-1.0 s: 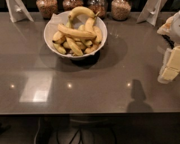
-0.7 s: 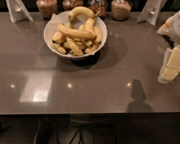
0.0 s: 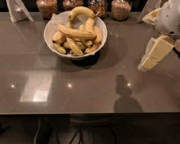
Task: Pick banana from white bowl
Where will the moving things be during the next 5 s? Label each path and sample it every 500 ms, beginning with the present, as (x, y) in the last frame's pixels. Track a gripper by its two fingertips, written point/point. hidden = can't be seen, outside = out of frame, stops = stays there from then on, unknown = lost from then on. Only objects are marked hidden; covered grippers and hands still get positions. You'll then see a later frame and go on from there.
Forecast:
long yellow banana: (76, 33) (76, 33) (76, 33) (76, 33) (76, 33) (76, 33) (76, 33) (77, 32) (76, 32) (78, 31) (83, 30)
robot gripper with cream fingers: (142, 69)/(144, 20) (122, 62)/(124, 13) (102, 55)/(104, 7) (99, 53)/(101, 6) (93, 49)/(94, 5) (86, 44)/(86, 12) (80, 40)/(81, 19) (78, 41)/(78, 22) (76, 39)/(76, 26) (78, 38)/(78, 26) (82, 37)/(82, 24)

